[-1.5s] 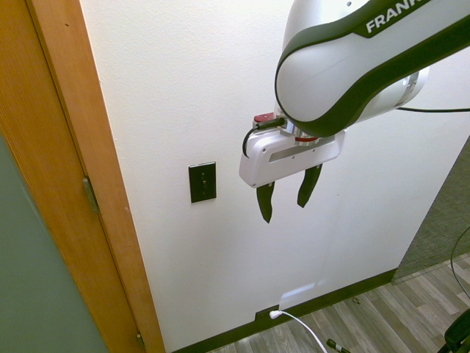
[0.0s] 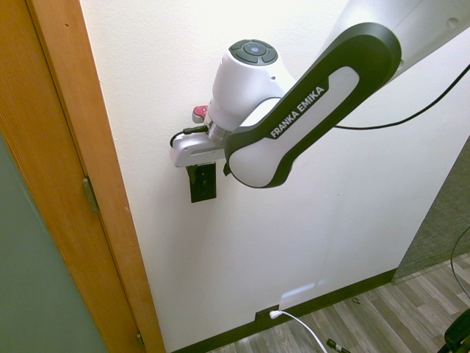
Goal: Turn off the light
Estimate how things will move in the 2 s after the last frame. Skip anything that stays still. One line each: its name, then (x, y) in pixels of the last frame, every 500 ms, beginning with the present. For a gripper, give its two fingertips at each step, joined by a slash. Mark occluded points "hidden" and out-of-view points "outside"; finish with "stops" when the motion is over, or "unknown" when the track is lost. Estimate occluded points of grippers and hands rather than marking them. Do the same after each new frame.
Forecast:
robot gripper: (194, 184)/(226, 176) (196, 182)/(217, 176) (200, 179)/(208, 177) (205, 179)/(207, 178) (204, 183)/(205, 182)

